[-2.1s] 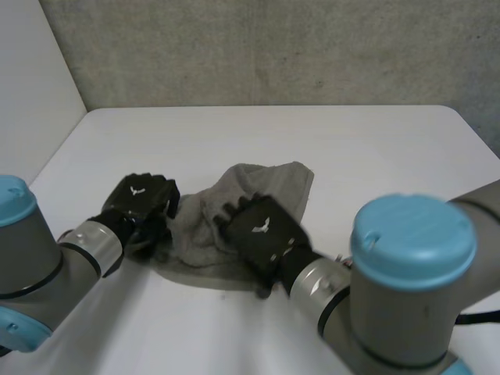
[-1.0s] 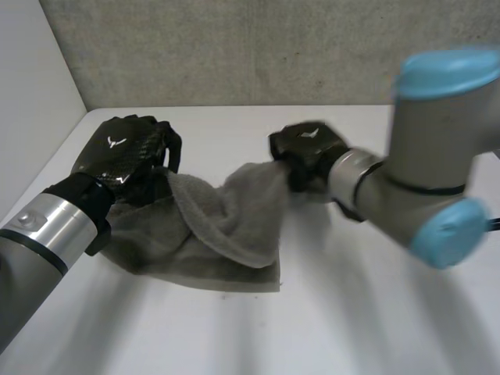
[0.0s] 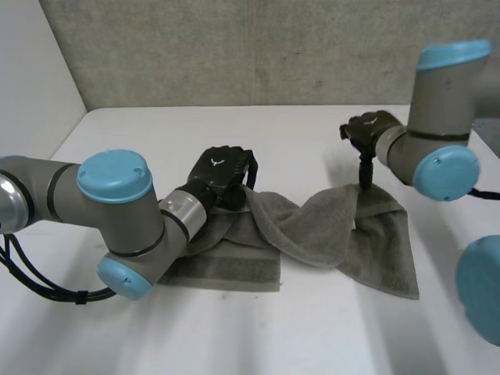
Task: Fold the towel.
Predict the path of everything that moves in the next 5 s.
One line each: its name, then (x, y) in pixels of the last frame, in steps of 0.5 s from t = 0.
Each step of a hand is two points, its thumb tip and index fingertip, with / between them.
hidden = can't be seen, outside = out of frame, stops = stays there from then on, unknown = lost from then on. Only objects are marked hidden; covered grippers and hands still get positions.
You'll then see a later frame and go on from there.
gray towel: (292, 242) (284, 241) (281, 233) (283, 223) (297, 234) (277, 74) (268, 202) (274, 219) (277, 220) stops
left hand: (241, 195)/(249, 189) (230, 185)/(238, 180) (221, 181)/(227, 173) (213, 181)/(220, 170) (213, 206)/(223, 197) (143, 17)/(152, 6) (195, 229)/(209, 209) (180, 255)/(200, 219) (142, 255)/(164, 217) (137, 272)/(162, 236) (137, 264)/(161, 232)
right hand: (365, 189)/(343, 138) (339, 249)/(317, 191) (333, 244)/(315, 197) (355, 178)/(341, 150) (363, 191)/(342, 173) (369, 27)/(355, 8) (365, 227)/(341, 203) (388, 260)/(361, 233) stops

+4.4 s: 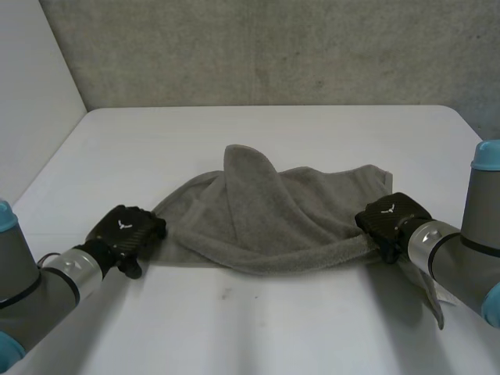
gray towel: (277, 221) (278, 221) (279, 221) (277, 193) (276, 158) (273, 170) (270, 211) (268, 217) (266, 216) (269, 207) (274, 196)
left hand: (137, 274)/(162, 237) (137, 265)/(161, 233) (136, 256)/(160, 230) (135, 187)/(153, 165) (133, 102)/(145, 85) (134, 105)/(142, 93) (136, 167)/(143, 160) (135, 168)/(143, 162) (131, 164)/(138, 158) (103, 152)/(110, 146) (68, 139)/(75, 130)
right hand: (388, 259)/(365, 233) (388, 259)/(364, 232) (388, 259)/(363, 231) (382, 187)/(362, 161) (376, 97)/(360, 74) (370, 128)/(348, 102) (363, 239)/(330, 206) (374, 268)/(341, 224) (383, 295)/(375, 231) (429, 238)/(422, 188) (484, 158)/(472, 133)

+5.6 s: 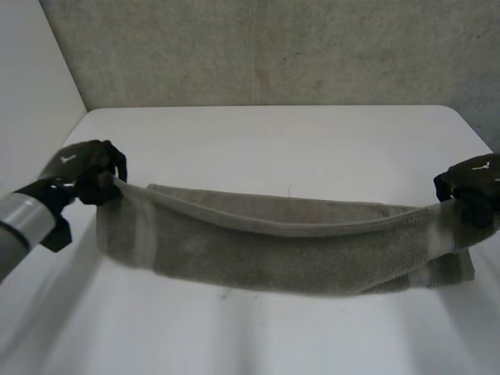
gray towel: (287, 240) (289, 234) (287, 232) (287, 234) (287, 234) (287, 234) (383, 250) (329, 249) (310, 250) stops
left hand: (115, 190)/(123, 182) (141, 189)/(148, 179) (144, 192)/(156, 156) (147, 209)/(163, 151) (148, 227)/(166, 162) (148, 226)/(164, 161) (146, 223)/(163, 158) (151, 216)/(169, 146) (181, 208)/(201, 135) (223, 223)/(244, 151) (261, 255)/(285, 186)
right hand: (470, 221)/(444, 201) (447, 211)/(425, 194) (433, 210)/(409, 174) (438, 242)/(409, 188) (451, 294)/(416, 227) (464, 276)/(443, 246) outside (248, 268)/(232, 240) (278, 271)/(247, 231) (358, 271)/(323, 217) (397, 298)/(371, 249)

